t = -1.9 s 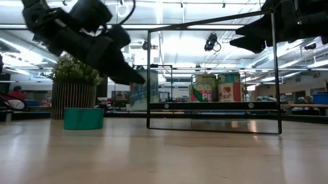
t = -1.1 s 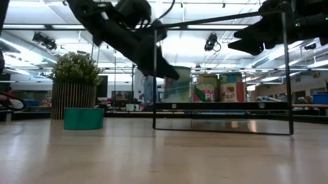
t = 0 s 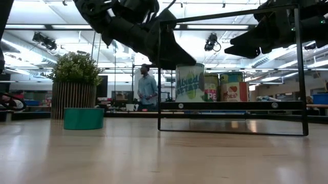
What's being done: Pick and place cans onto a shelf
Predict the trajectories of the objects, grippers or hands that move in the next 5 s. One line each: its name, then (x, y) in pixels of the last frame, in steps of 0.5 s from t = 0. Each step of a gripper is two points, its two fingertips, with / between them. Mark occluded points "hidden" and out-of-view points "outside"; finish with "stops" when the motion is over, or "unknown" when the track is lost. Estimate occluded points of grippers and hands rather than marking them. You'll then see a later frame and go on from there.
mixed vegetables can: (190, 84) (190, 84) (195, 84) (199, 84) stops
short teal can: (84, 119) (84, 119) (84, 119) (84, 119) (84, 119) (84, 119) (84, 119) (99, 111) (117, 102) (141, 94) (168, 78)
robot's left gripper: (192, 71)/(195, 63) (180, 67)/(181, 60) (177, 77)/(178, 76) (179, 75)/(182, 76) (123, 83)/(120, 70) (76, 91)/(58, 90) (76, 109)/(63, 113) (87, 120)/(78, 122) (96, 118)/(89, 120) (140, 98)/(139, 95) (169, 83)/(166, 78)

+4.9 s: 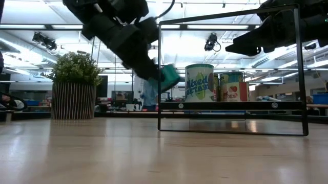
mixed vegetables can: (199, 84) (203, 84) (204, 84) (205, 84) (207, 84) stops
short teal can: (165, 79) (180, 76) (184, 78) (184, 84) (183, 86) (182, 89) (181, 92) stops
black metal shelf: (231, 78) (231, 78) (232, 78) (233, 78) (236, 77) (236, 77) (237, 77) (240, 77) stops
robot's left gripper: (164, 86)/(161, 81) (181, 83)/(179, 77) (185, 86)/(182, 78) (184, 92)/(182, 85) (183, 92)/(181, 90) (183, 92)/(181, 91) (182, 94)/(179, 90) (182, 95)/(178, 90) (181, 90)/(177, 86) (169, 84)/(161, 79) (165, 96)/(167, 96)

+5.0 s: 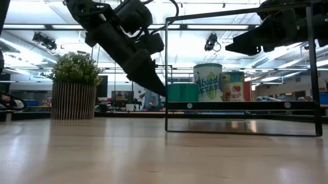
short teal can: (182, 94) (192, 93) (197, 93) stops
robot's left gripper: (165, 96)/(167, 96) (173, 95)/(176, 92) (179, 86)/(182, 80) (181, 76)/(185, 69) (183, 72)/(188, 64) (183, 69)/(185, 57) (172, 52)/(174, 39) (163, 58)/(162, 46) (127, 43)/(123, 28) (105, 43)/(100, 29) (93, 47)/(84, 33)
robot's right gripper: (232, 41)/(225, 48) (232, 40)/(225, 48) (233, 54)/(225, 59) (224, 65)/(217, 62) (219, 69)/(214, 65) (220, 61)/(217, 59) (240, 43)/(236, 45) (267, 24)/(249, 34) (277, 11)/(259, 20) (277, 16)/(258, 29) (266, 17)/(255, 30)

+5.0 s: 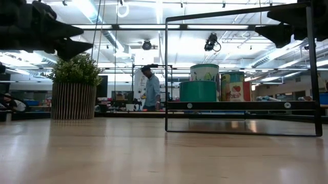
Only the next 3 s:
robot's left gripper: (93, 47)/(84, 33) (91, 40)/(77, 22) stops

